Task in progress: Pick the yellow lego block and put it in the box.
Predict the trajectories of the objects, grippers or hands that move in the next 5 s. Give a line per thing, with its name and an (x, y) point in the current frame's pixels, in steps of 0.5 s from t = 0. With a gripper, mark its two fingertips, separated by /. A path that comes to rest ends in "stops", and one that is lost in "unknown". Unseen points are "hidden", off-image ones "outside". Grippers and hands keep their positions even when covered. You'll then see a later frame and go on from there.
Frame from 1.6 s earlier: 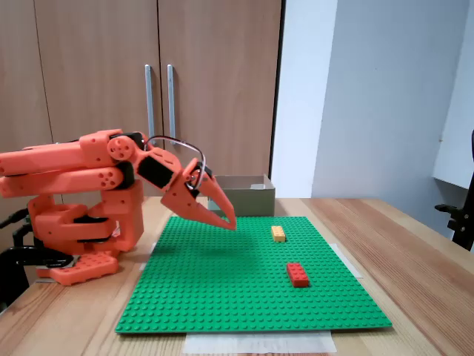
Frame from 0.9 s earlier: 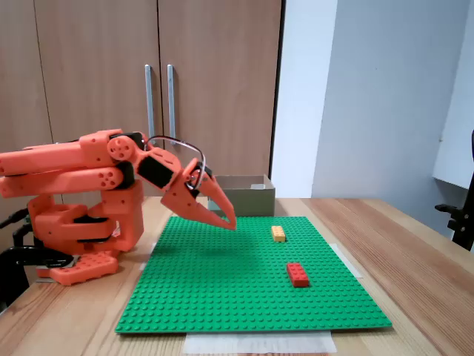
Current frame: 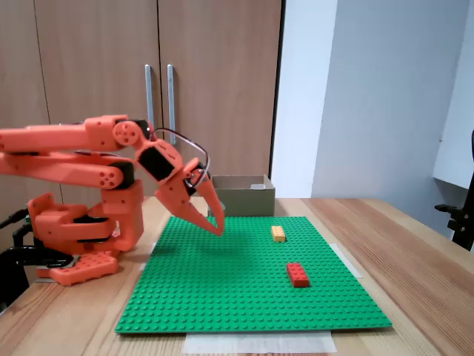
gripper: (218, 238)/(218, 238) (214, 215)/(234, 207) (240, 187)/(261, 180) (251, 191)/(268, 187) (256, 200)/(273, 197) (262, 212)/(285, 208) (263, 228)/(284, 226) (269, 237)/(290, 235) (268, 238)/(289, 237) (271, 241)/(289, 240) (271, 241)/(284, 240)

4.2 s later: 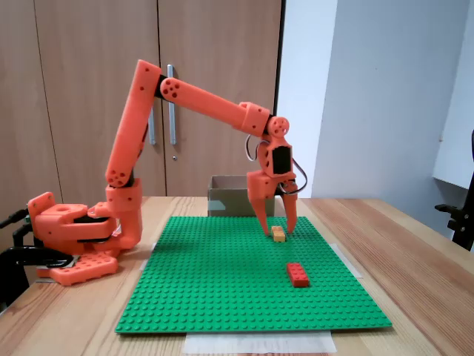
yellow lego block: (278, 234) (277, 233) (277, 233) (276, 225) (267, 172) (242, 136) (243, 152) (243, 168) (243, 182) hidden hidden
gripper: (270, 239)/(290, 238) (271, 241)/(287, 240) (274, 240)/(283, 239) (273, 225)/(282, 224) (262, 174)/(270, 171) (238, 140)/(244, 136) (233, 149)/(238, 146) (240, 171)/(245, 168) (240, 191)/(245, 189) (239, 199)/(244, 197) (238, 202)/(243, 200)

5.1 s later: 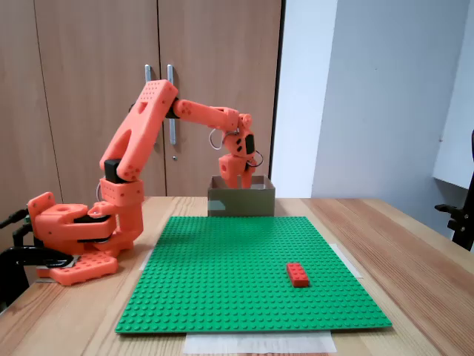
gripper: (238, 202)/(243, 200) (237, 203)/(243, 201) (236, 202)/(247, 198) (240, 187)/(250, 181) (243, 163)/(250, 157) (262, 153)/(265, 149) (279, 140)/(279, 140) (279, 139)/(279, 139) (265, 181)/(265, 181) (252, 210)/(252, 210) (240, 230)/(240, 230)

